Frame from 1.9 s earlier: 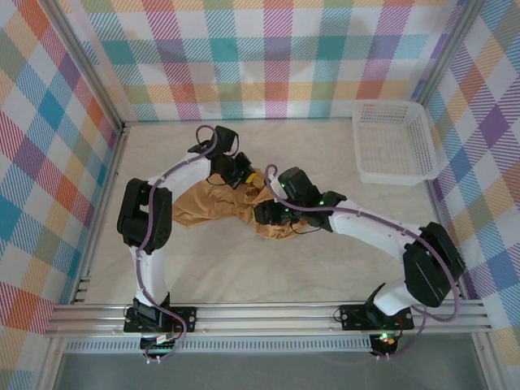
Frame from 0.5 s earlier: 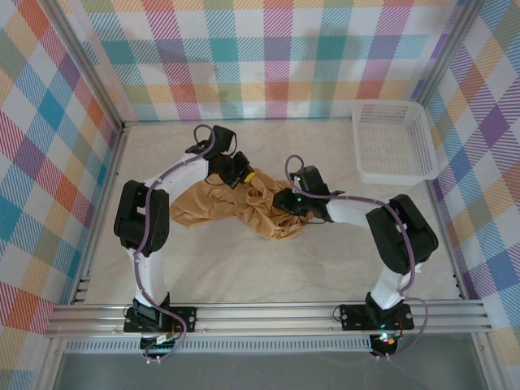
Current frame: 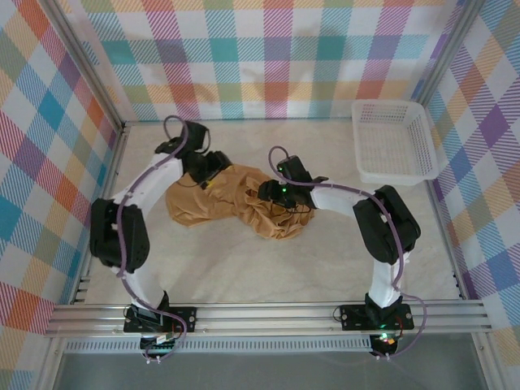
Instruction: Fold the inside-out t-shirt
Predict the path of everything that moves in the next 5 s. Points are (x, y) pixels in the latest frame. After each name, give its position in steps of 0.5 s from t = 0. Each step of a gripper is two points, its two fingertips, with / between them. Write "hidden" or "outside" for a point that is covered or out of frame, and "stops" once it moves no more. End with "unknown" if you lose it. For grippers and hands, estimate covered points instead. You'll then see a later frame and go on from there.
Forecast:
orange t-shirt: (239, 198) (239, 198) (241, 198) (252, 189) (233, 167) (231, 179) (235, 205) (233, 208) (232, 194) (228, 186) (225, 180)
robot's left gripper: (213, 180)/(227, 168) (176, 220)/(188, 207) (182, 212)/(188, 205) (176, 197)/(176, 197) (124, 127)/(124, 127) (130, 111)/(130, 111) (166, 149)/(178, 140) (202, 208)/(217, 201) (194, 193)/(207, 186) (232, 206)/(247, 203) (251, 218)/(266, 216)
robot's right gripper: (260, 195)/(272, 199) (259, 199)/(276, 200) (253, 196)/(263, 197) (269, 167)/(269, 167) (317, 105)/(317, 105) (347, 60)/(347, 60) (287, 109)/(302, 111) (282, 208)/(298, 210) (283, 183)/(297, 187) (294, 211)/(305, 212) (292, 226)/(303, 228)

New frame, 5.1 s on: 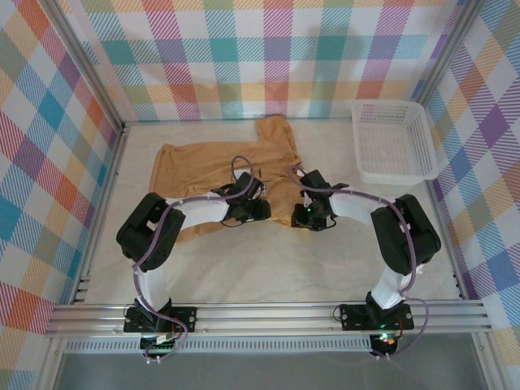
robot's left gripper: (255, 215)/(266, 213) (247, 216)/(247, 216) (242, 187)/(243, 187) (233, 192)/(248, 190) (251, 199)/(266, 195) (254, 190)/(254, 190) (242, 175)/(257, 173) (247, 194)/(251, 193) (246, 177)/(246, 177) (257, 182)/(257, 182) (255, 182)/(255, 181)
robot's right gripper: (294, 226)/(300, 227) (291, 221)/(292, 221) (287, 210)/(287, 210) (285, 204)/(285, 204) (281, 198)/(281, 198) (281, 199)/(281, 199) (288, 202)/(288, 202) (285, 198)/(285, 198) (289, 193)/(290, 193) (279, 190)/(284, 191) (271, 194)/(278, 194)

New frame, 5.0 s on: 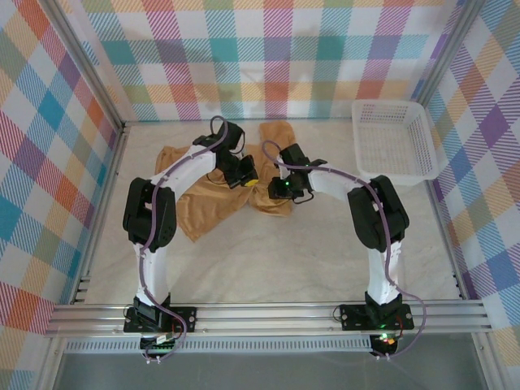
robot's left gripper: (255, 181)/(255, 181) (255, 182)/(255, 182) (248, 170)/(248, 170) (251, 184)/(251, 184) (250, 185)/(250, 185) (247, 186)/(247, 186) (242, 184)/(242, 184) (245, 186)/(245, 186) (244, 186)/(244, 186) stops
robot's right gripper: (271, 195)/(277, 195) (270, 183)/(277, 183) (268, 183)/(268, 183) (260, 213)/(263, 212) (259, 209)/(266, 209) (252, 186)/(252, 186) (284, 212)/(286, 213) (245, 207)/(253, 207) (251, 211)/(260, 211) (257, 207)/(257, 207) (264, 186)/(264, 186)

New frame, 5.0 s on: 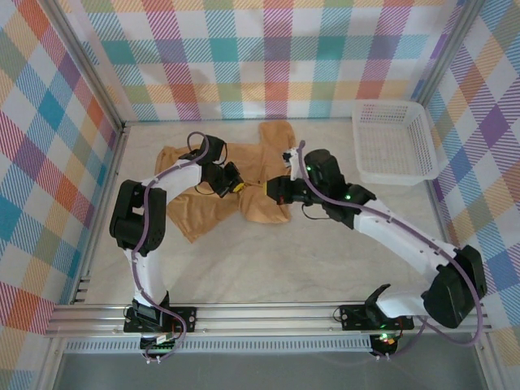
robot's left gripper: (240, 185)/(240, 185) (240, 183)/(240, 183) (229, 174)/(229, 174) (241, 193)/(241, 193) (241, 187)/(241, 187) (233, 188)/(233, 188) (257, 206)/(257, 206) (257, 186)/(257, 186) stops
robot's right gripper: (265, 186)/(265, 186) (246, 218)/(259, 218) (277, 199)/(278, 199) (265, 210)/(273, 211) (237, 220)/(251, 223) (253, 206)/(253, 206) (291, 194)/(291, 194) (290, 176)/(291, 176) (284, 179)/(286, 179) (277, 187)/(285, 190) (280, 188)/(290, 192)

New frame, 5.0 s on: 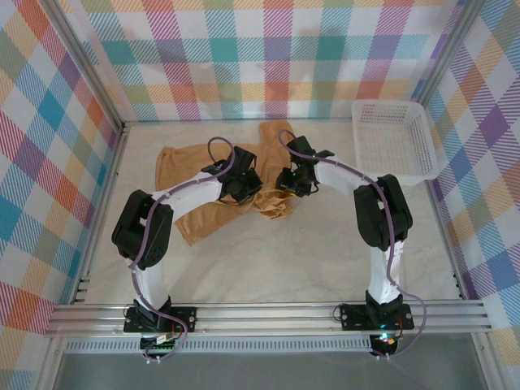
orange t-shirt: (223, 177) (223, 177) (223, 177) (223, 177) (223, 178) (223, 178) (223, 178) (225, 177) (233, 162) (224, 159) (229, 169)
robot's left gripper: (256, 189)/(256, 189) (256, 189)/(256, 189) (251, 186)/(251, 185) (249, 188)/(249, 188) (246, 190)/(246, 190) (195, 197)/(205, 190) (185, 245)/(196, 237) (192, 235)/(192, 235) (143, 162)/(143, 162) (125, 142)/(125, 142) (135, 145)/(136, 145)
robot's right gripper: (280, 188)/(290, 192) (281, 189)/(287, 191) (283, 178)/(283, 178) (276, 170)/(276, 170) (300, 175)/(309, 179) (274, 206)/(289, 208) (272, 205)/(286, 207) (276, 200)/(276, 200) (287, 134)/(287, 134) (302, 111)/(302, 111) (304, 122)/(304, 122)

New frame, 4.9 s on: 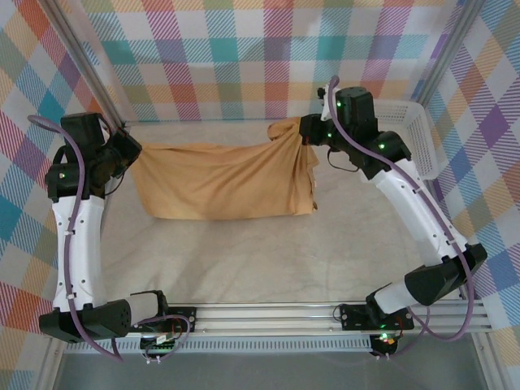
orange t-shirt: (227, 177) (235, 135) (240, 126) (242, 166) (244, 196) (242, 190) (241, 185) (240, 181) (240, 181) (239, 181) (236, 185)
robot's left gripper: (134, 146)/(134, 146) (139, 118)/(139, 118) (133, 68)/(133, 67) (170, 216)/(170, 216) (157, 228)/(164, 219) (183, 192)/(190, 185) (181, 171)/(187, 164) (187, 183)/(195, 176) (193, 195)/(201, 187) (185, 192)/(191, 185) (179, 187)/(185, 181)
robot's right gripper: (303, 122)/(303, 122) (311, 86)/(311, 86) (323, 42)/(323, 42) (305, 208)/(306, 208) (308, 214)/(321, 219) (293, 173)/(304, 177) (291, 140)/(300, 144) (279, 193)/(291, 193) (280, 213)/(295, 211) (297, 203)/(297, 203) (299, 250)/(307, 249)

